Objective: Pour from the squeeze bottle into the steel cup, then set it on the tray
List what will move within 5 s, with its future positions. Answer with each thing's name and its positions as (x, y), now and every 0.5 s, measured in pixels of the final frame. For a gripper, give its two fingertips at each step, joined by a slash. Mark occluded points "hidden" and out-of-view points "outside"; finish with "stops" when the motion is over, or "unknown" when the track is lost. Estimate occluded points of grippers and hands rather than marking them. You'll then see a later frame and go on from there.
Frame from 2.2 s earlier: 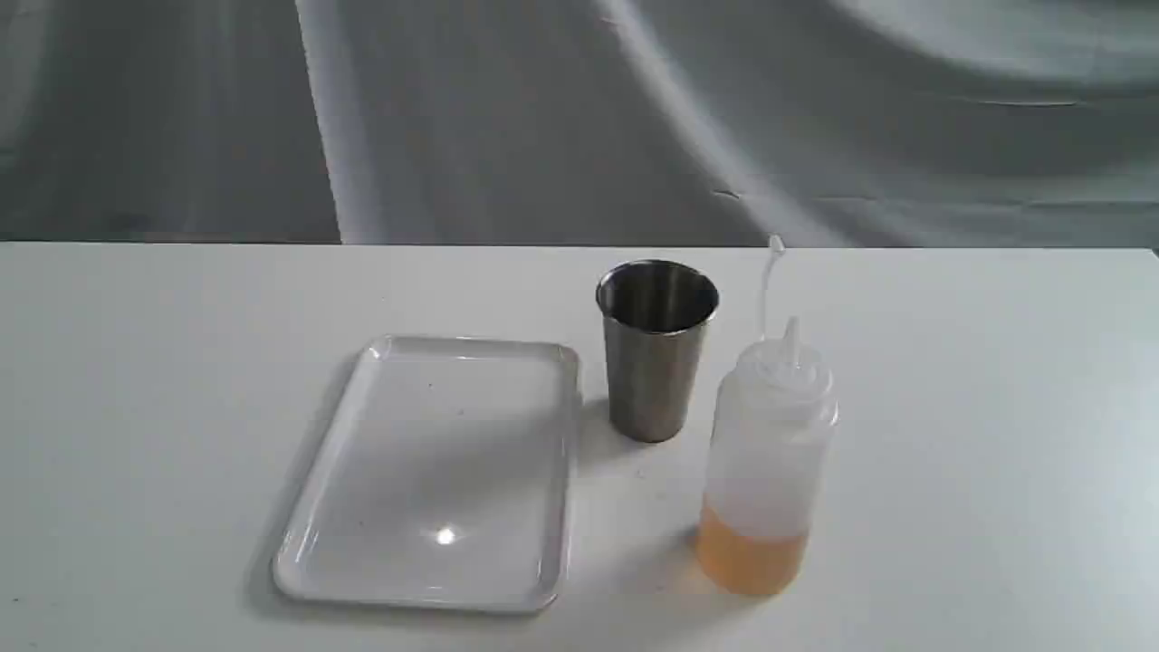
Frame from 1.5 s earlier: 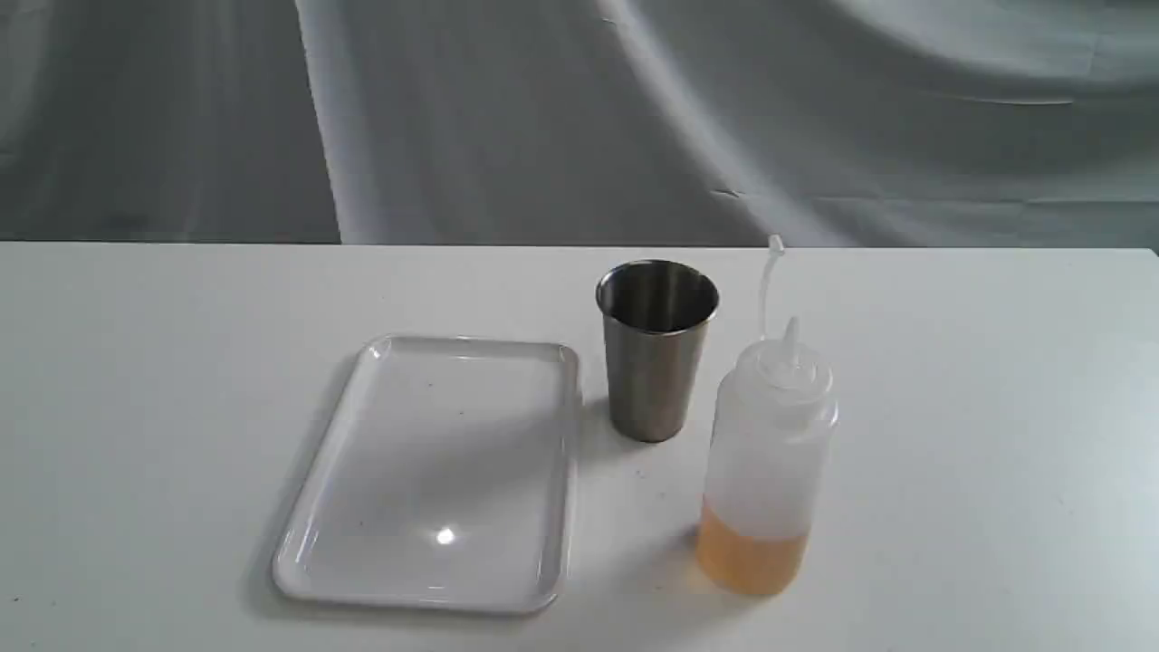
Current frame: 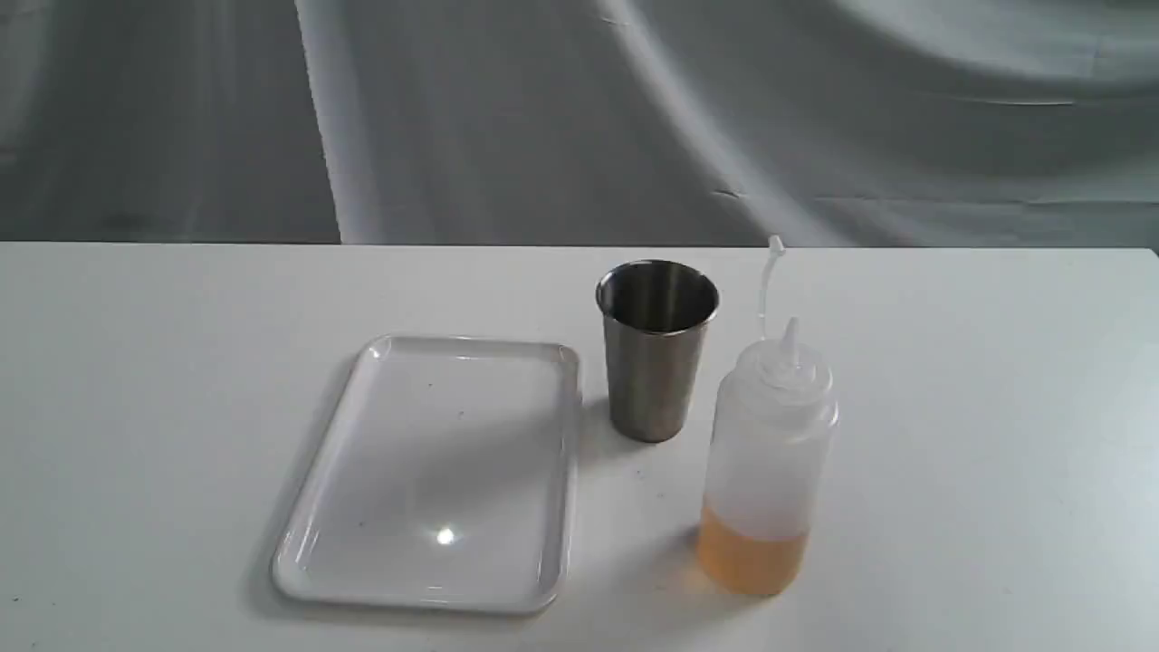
robot's right gripper: outside (1002, 294)/(1002, 294) (893, 534)/(893, 534) (857, 567)/(857, 567) (845, 583)/(850, 581) (777, 615)/(915, 552) (783, 584)/(928, 535) (761, 580)/(902, 533) (692, 518)/(823, 478) (681, 505)/(811, 470) (703, 499)/(796, 476)

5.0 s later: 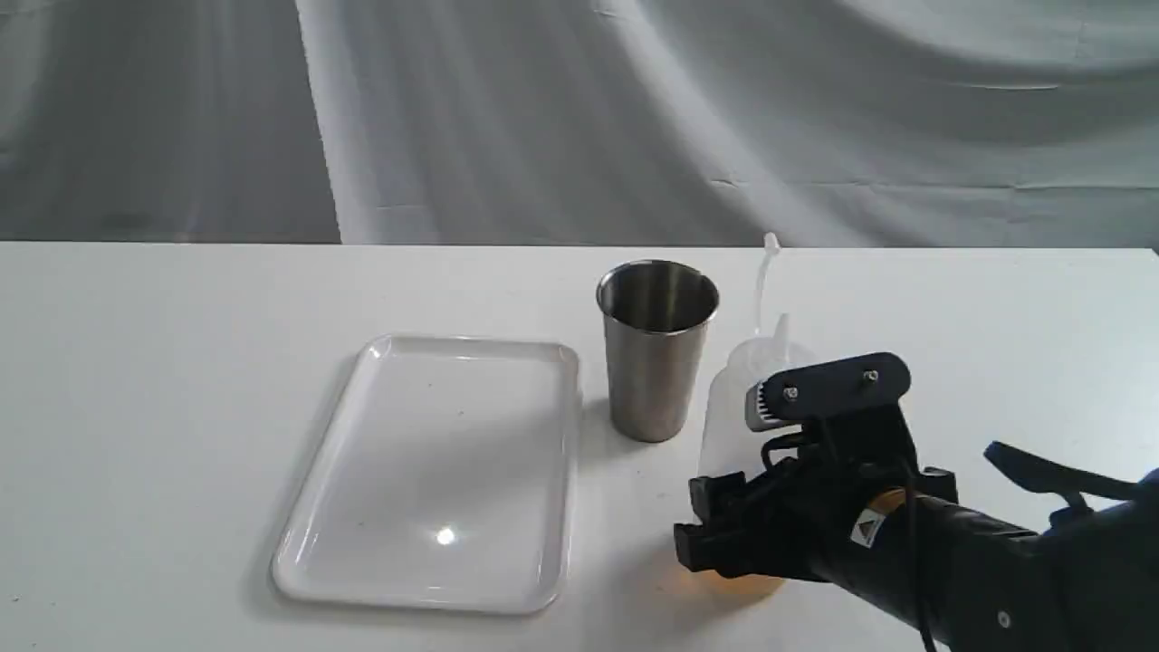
translucent squeeze bottle with amber liquid: (759, 464) (797, 432) (887, 369) (983, 165) (895, 191) (849, 208) (844, 229) (842, 231) (829, 239) (824, 239) (838, 225)
robot's right gripper: (703, 499)/(796, 476) (707, 469)/(804, 450) (821, 411)/(922, 389) (935, 213)/(1049, 165) (852, 232)/(939, 160) (819, 255)/(891, 175) (829, 277)/(882, 189) (885, 286)/(919, 191) (853, 281)/(871, 187) (852, 282)/(865, 189) (859, 258)/(877, 164)

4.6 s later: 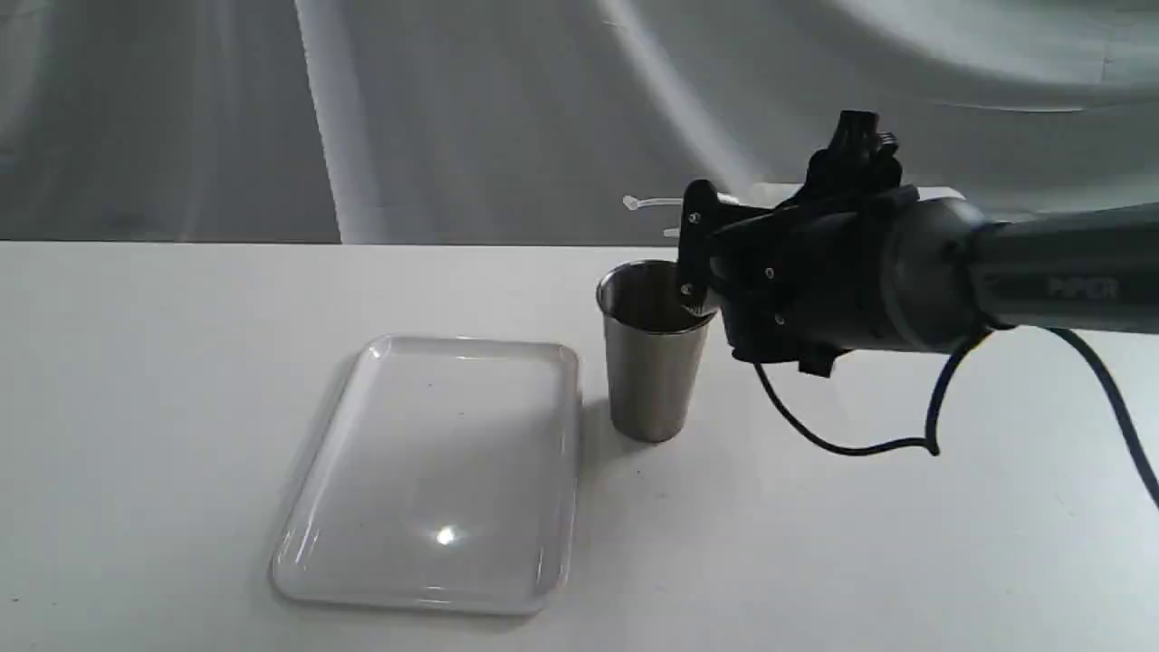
translucent squeeze bottle with amber liquid: (824, 239) (842, 221) (833, 223) (837, 200) (840, 177) (840, 167) (840, 165) (846, 145) (852, 152) (856, 145) (859, 121)
robot's right gripper: (850, 276)/(864, 183) (860, 259)/(876, 165) (852, 260)/(867, 166) (863, 251)/(848, 157) (870, 210)/(842, 119) (874, 193)/(830, 108) (875, 193)/(829, 109) (873, 179)/(846, 86) (841, 197)/(898, 114) (819, 167)/(916, 127) (828, 103)/(941, 85)

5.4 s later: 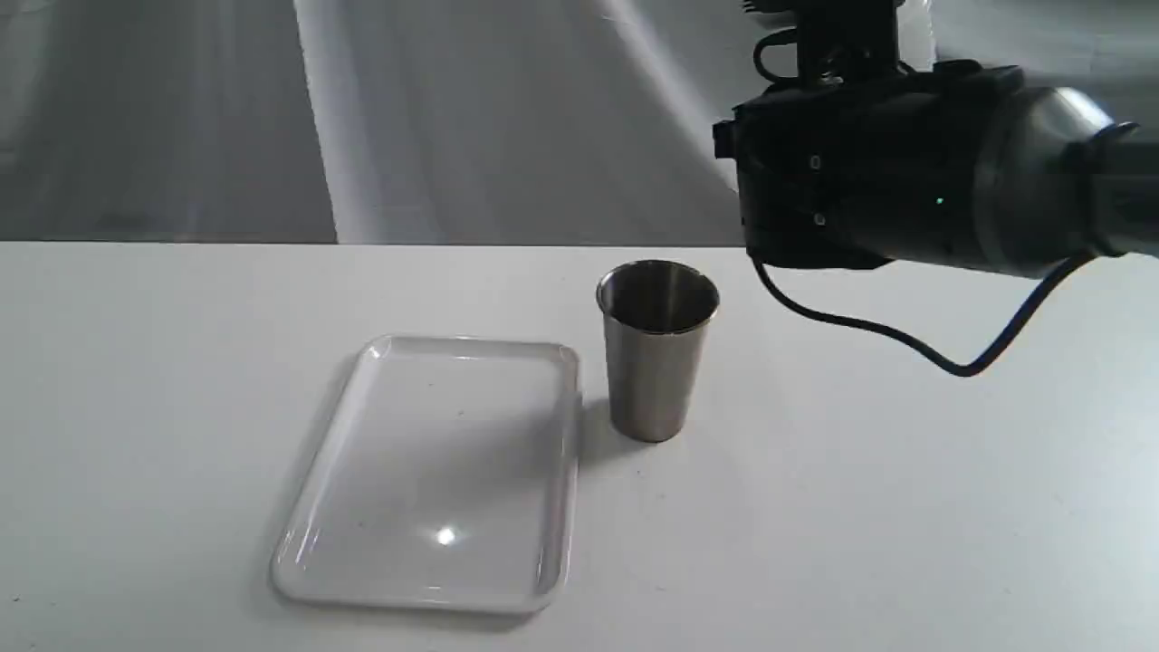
translucent squeeze bottle with amber liquid: (862, 101) (729, 75) (504, 54) (430, 178) (426, 272) (429, 350) (435, 372) (436, 375) (435, 379) stops
robot's right gripper: (828, 114)/(940, 101) (708, 120)/(813, 109) (437, 88)/(529, 53) (393, 234)/(473, 194) (374, 345)/(451, 300) (392, 405)/(468, 359) (395, 410)/(472, 368) (397, 415)/(474, 372) (396, 416)/(475, 373) (381, 422)/(486, 365) (381, 363)/(499, 306)

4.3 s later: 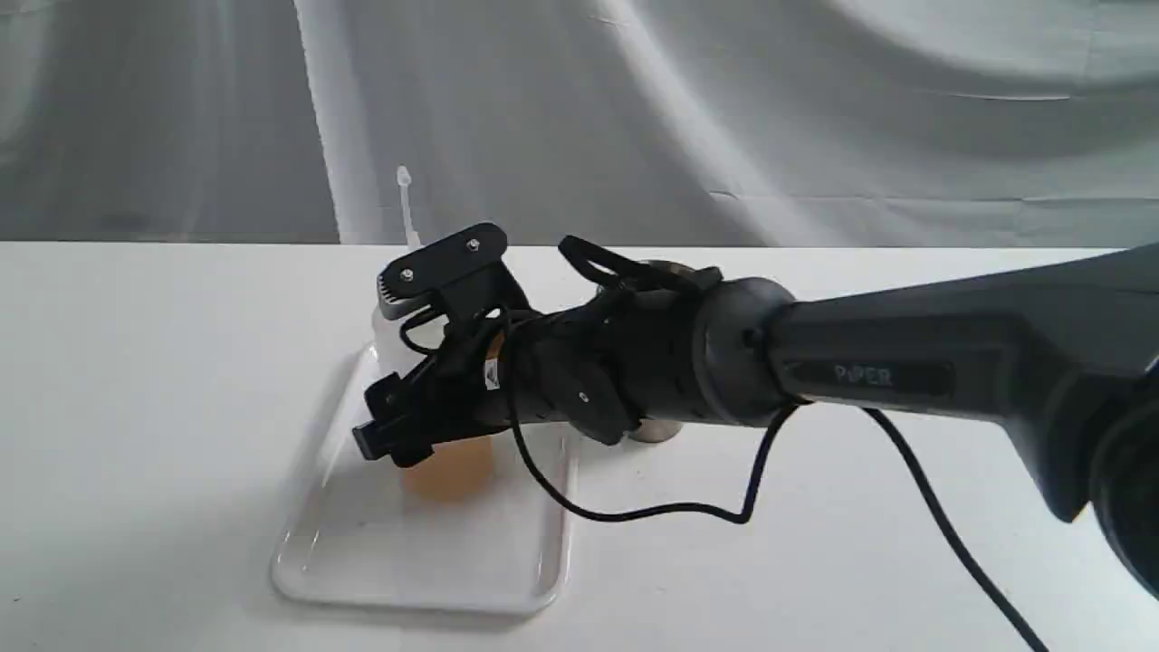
robot's right gripper: (387, 418)/(480, 368) (380, 404)/(492, 345) (384, 296)/(511, 240) (454, 245)/(600, 187) (749, 186)/(801, 159) (982, 315)/(982, 315) (1026, 288)/(1026, 288) outside outside outside outside

